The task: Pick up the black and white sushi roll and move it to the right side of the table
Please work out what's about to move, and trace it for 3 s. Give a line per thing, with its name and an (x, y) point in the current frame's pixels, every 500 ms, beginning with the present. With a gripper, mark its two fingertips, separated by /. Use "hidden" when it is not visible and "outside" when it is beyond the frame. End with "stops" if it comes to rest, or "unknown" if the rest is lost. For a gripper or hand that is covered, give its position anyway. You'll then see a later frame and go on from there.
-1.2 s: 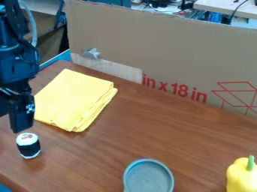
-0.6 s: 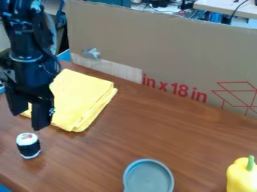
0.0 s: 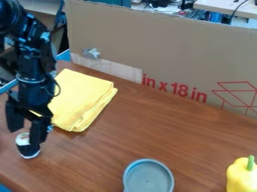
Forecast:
black and white sushi roll: (29, 145) (27, 139) (68, 122) (106, 109) (128, 117) (150, 125) (171, 133)
black robot gripper: (15, 129)/(36, 144) (13, 132)/(32, 146) (56, 117)/(72, 130) (94, 107)/(108, 119) (116, 114)/(132, 126) (138, 121)/(156, 134) (159, 128)/(179, 142)

